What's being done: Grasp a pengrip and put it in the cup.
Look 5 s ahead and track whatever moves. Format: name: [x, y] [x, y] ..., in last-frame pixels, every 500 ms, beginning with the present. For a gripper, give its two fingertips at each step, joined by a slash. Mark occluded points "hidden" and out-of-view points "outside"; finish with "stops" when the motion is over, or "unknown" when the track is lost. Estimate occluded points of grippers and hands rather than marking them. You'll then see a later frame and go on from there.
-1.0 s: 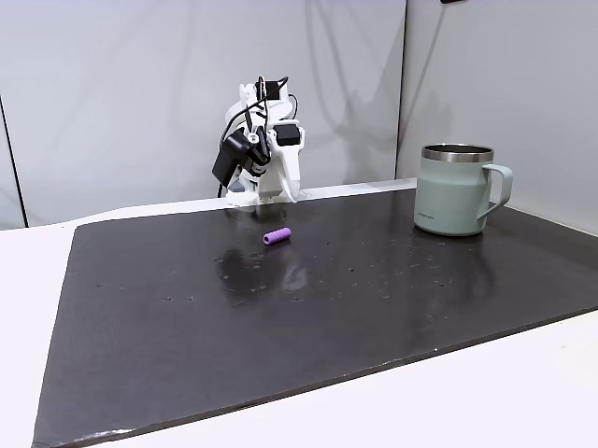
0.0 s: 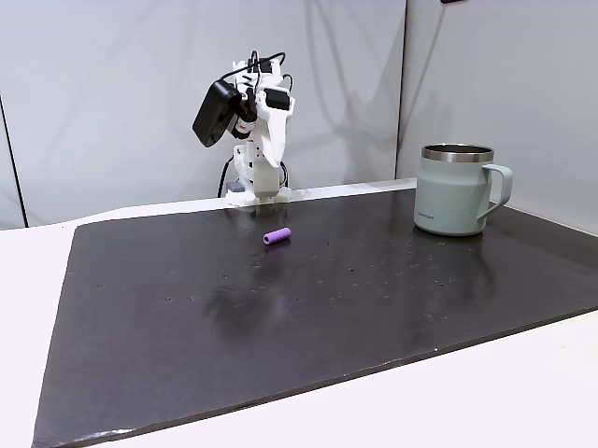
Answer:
purple pen grip: [277, 236] [277, 236] [277, 236] [277, 236] [277, 236] [275, 232] [331, 163] [396, 126] [446, 122] [466, 139] hidden
white robot gripper: [273, 165]/[277, 166] [270, 164]/[276, 163] [270, 195]/[283, 193] [263, 231]/[280, 233] [268, 237]/[282, 242] [272, 232]/[275, 236] [325, 163]/[333, 165] [387, 127]/[398, 127] [439, 124]/[450, 122] [457, 126]/[475, 116] [457, 128]/[480, 115]

